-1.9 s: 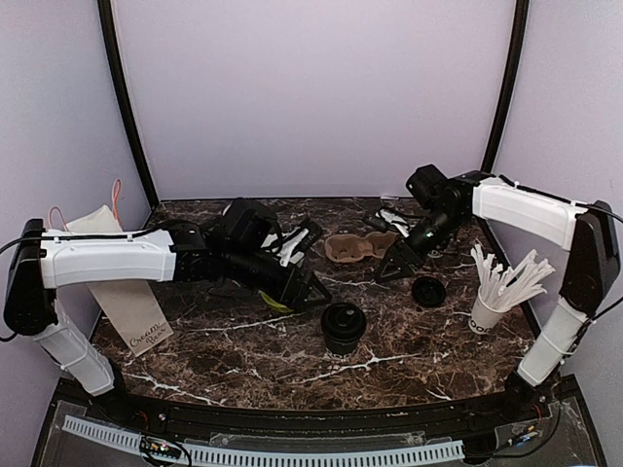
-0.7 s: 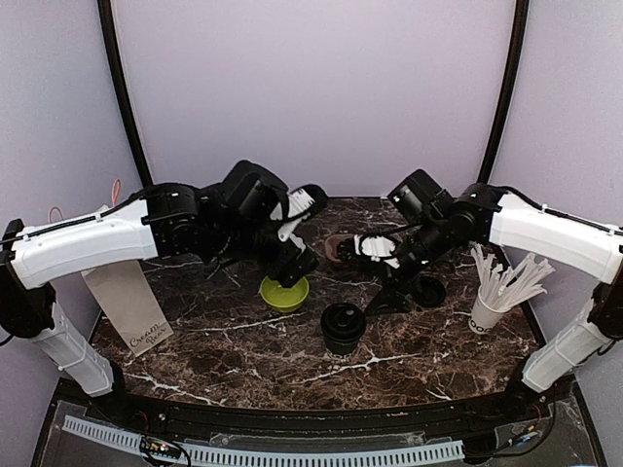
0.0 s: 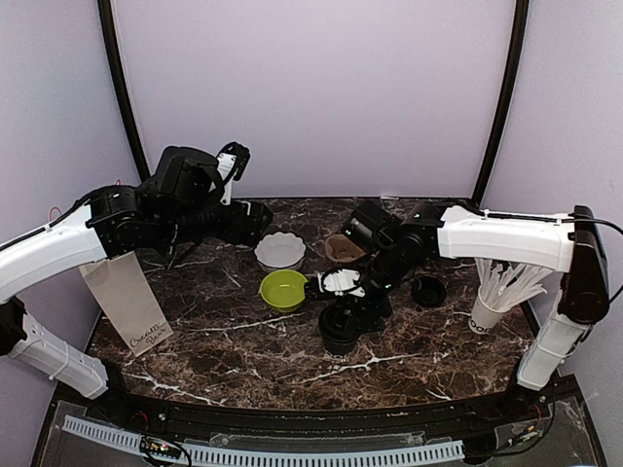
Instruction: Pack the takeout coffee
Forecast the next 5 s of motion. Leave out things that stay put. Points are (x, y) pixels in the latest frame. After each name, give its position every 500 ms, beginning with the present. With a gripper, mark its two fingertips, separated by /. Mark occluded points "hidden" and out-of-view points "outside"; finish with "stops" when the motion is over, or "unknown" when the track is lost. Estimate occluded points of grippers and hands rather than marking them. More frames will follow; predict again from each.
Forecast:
black lidded coffee cup: (340, 329) (341, 328) (381, 284) (421, 241) (422, 246) (424, 250) stops
white paper bag with orange handles: (119, 280) (119, 280) (119, 280) (119, 280) (119, 280) (119, 280) (119, 280) (119, 280) (119, 280) (131, 251) (167, 193)
robot's left gripper: (233, 205)/(271, 216) (234, 206)/(271, 218) (235, 207)/(272, 219) (240, 210)/(277, 222) (242, 211)/(279, 224) (239, 208)/(276, 222) (170, 150)/(202, 148) (96, 201)/(134, 190) (112, 236)/(139, 229) (140, 227)/(141, 227) (155, 144)/(156, 144)
robot's right gripper: (346, 337)/(340, 303) (346, 331)/(341, 301) (395, 252)/(402, 229) (421, 234)/(433, 217) (420, 243)/(434, 228) (419, 248)/(436, 232) (423, 211)/(440, 194) (401, 221)/(414, 203) (395, 235)/(405, 217) (397, 247)/(407, 229) (400, 237)/(412, 221)

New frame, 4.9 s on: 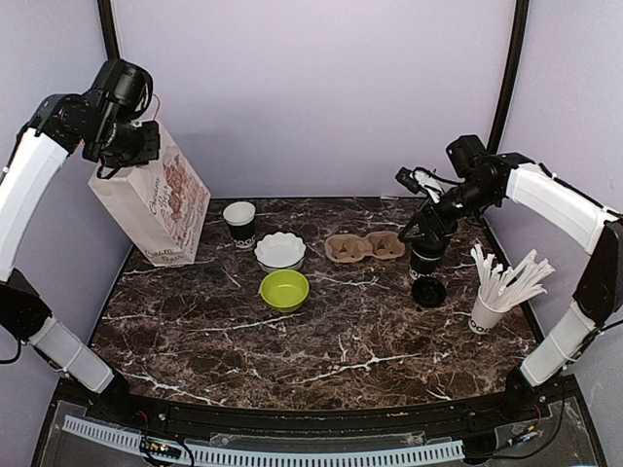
white paper bag with orange handles: (155, 196) (254, 177) (302, 283) (292, 316) (280, 329) (269, 329) stops
brown cardboard cup carrier: (365, 247) (365, 247) (365, 247) (365, 247) (365, 247) (365, 247) (366, 250) (368, 257) (374, 270) (382, 288) (386, 296)
robot's left gripper: (150, 154)/(151, 154) (219, 145)/(219, 146) (277, 252)/(277, 253) (274, 303)/(274, 303) (261, 294)/(262, 295) (247, 283)/(254, 319) (219, 218)/(220, 265) (160, 148)/(186, 190) (182, 143)/(215, 173) (228, 220)/(242, 251) (225, 219)/(240, 250)
robot's right gripper: (400, 239)/(412, 222) (404, 223)/(417, 209) (405, 221)/(420, 207) (399, 227)/(413, 213) (375, 237)/(388, 221) (382, 248)/(393, 235) (387, 252)/(394, 241) (376, 271)/(380, 264) (384, 297)/(387, 289) (404, 321)/(406, 311) (393, 298)/(399, 283)

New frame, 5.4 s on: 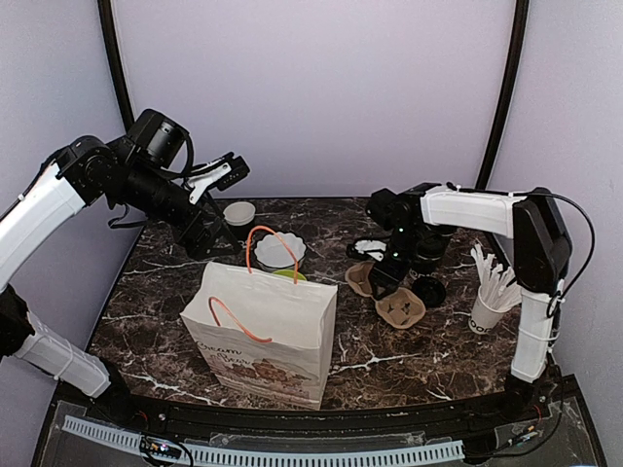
white paper bag with orange handles: (265, 332) (265, 332) (265, 332) (265, 332) (265, 332) (268, 328) (291, 315) (300, 310) (292, 305) stops
brown cardboard cup carrier: (386, 296) (386, 296) (384, 291) (372, 263) (381, 205) (383, 174) (390, 146) (367, 160) (327, 186) (289, 200) (271, 220)
robot's left gripper: (223, 219)/(239, 250) (223, 221)/(239, 252) (223, 222)/(239, 252) (226, 213)/(232, 250) (265, 233)/(264, 260) (280, 273)/(280, 286) (309, 259)/(309, 259) (314, 243)/(324, 256) (276, 197)/(289, 219) (224, 167)/(249, 184) (198, 157)/(229, 172)
robot's right gripper: (377, 298)/(387, 283) (379, 297)/(390, 285) (381, 293)/(387, 287) (371, 272)/(375, 267) (382, 204)/(385, 201) (390, 171)/(391, 167) (403, 149)/(401, 143) (386, 181)/(380, 172) (345, 198)/(338, 189) (302, 215)/(297, 205) (276, 224)/(277, 216)

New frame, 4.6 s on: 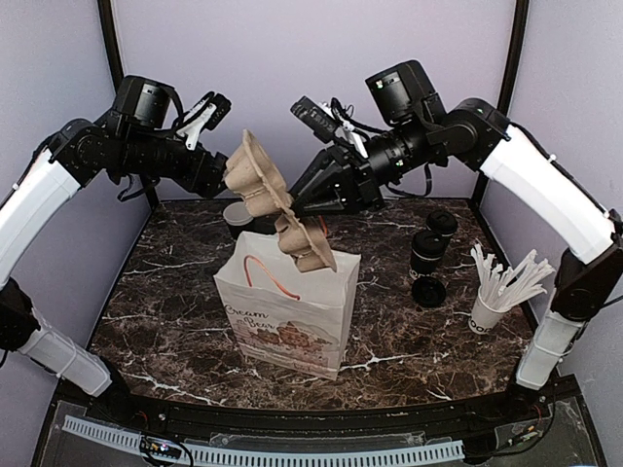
white paper bag with orange handles: (289, 304) (290, 302) (292, 303) (305, 308) (335, 313) (353, 310) (362, 311) (362, 311) (360, 310) (351, 310) (342, 309)
brown cardboard cup carrier: (278, 202) (273, 226) (289, 247) (310, 271) (329, 287) (345, 300) hidden hidden hidden (349, 317) hidden
robot's left gripper: (213, 161)/(240, 177) (196, 158)/(227, 173) (192, 159)/(223, 173) (191, 161)/(222, 176) (194, 173)/(224, 189) (198, 182)/(227, 199) (202, 196)/(230, 213) (204, 202)/(231, 219) (206, 204)/(233, 220) (219, 204)/(239, 223) (275, 179)/(289, 202)
robot's right gripper: (292, 211)/(289, 202) (280, 233)/(282, 224) (290, 249)/(291, 239) (315, 283)/(315, 272) (340, 301)/(338, 291) (356, 311)/(353, 301) (362, 330)/(359, 319) (362, 339)/(359, 326) (361, 345)/(356, 321) (361, 331)/(352, 302) (363, 293)/(350, 259)

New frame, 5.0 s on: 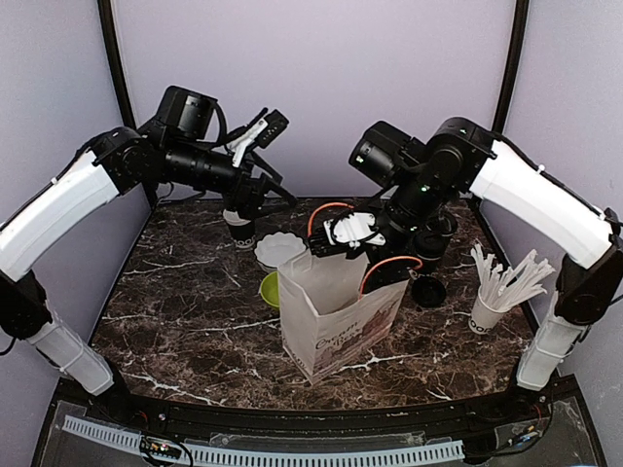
white paper bag with orange handles: (341, 309) (341, 300) (341, 299) (342, 296) (339, 278) (328, 267) (326, 288) (326, 316) stops
robot's left gripper: (281, 182)/(295, 205) (323, 209)/(334, 225) (334, 214)/(334, 215) (334, 213)/(334, 213) (334, 165)/(334, 165) (323, 139)/(323, 139) (321, 166)/(322, 167) (288, 180)/(312, 209) (253, 224)/(275, 256) (236, 211)/(260, 237) (245, 214)/(267, 241)
robot's right gripper: (363, 292)/(351, 258) (382, 246)/(370, 209) (413, 234)/(400, 191) (417, 269)/(402, 238) (393, 179)/(393, 178) (378, 146)/(378, 145) (370, 176)/(370, 175) (401, 230)/(379, 187) (423, 223)/(425, 206) (430, 252)/(434, 232) (428, 248)/(432, 228)

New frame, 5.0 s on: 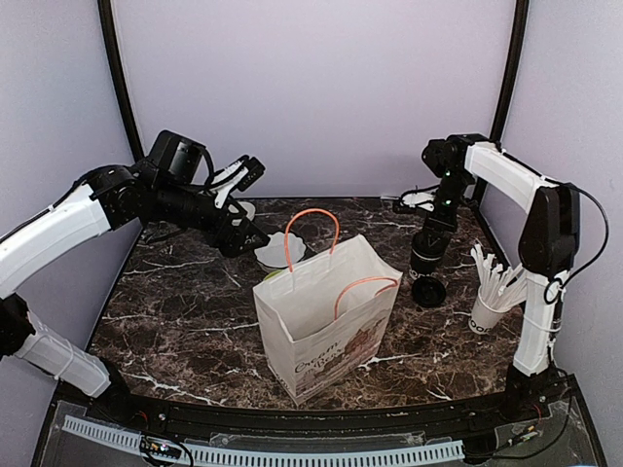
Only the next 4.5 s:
black lidded coffee cup: (426, 255) (426, 255) (425, 254) (423, 253) (422, 252) (422, 252) (421, 242) (416, 181) (399, 184) (390, 222)
robot's left gripper: (246, 215)/(268, 242) (248, 213)/(269, 240) (250, 215)/(271, 241) (251, 214)/(271, 240) (251, 215)/(271, 241) (252, 216)/(271, 242) (251, 211)/(271, 236) (269, 211)/(279, 234) (287, 250)/(298, 268) (313, 248)/(314, 249)
robot's right gripper: (428, 250)/(432, 230) (428, 252)/(432, 233) (428, 249)/(431, 231) (428, 251)/(433, 230) (426, 242)/(431, 220) (422, 248)/(427, 229) (424, 245)/(429, 228) (429, 182)/(435, 160) (429, 179)/(424, 146) (442, 229)/(426, 188)

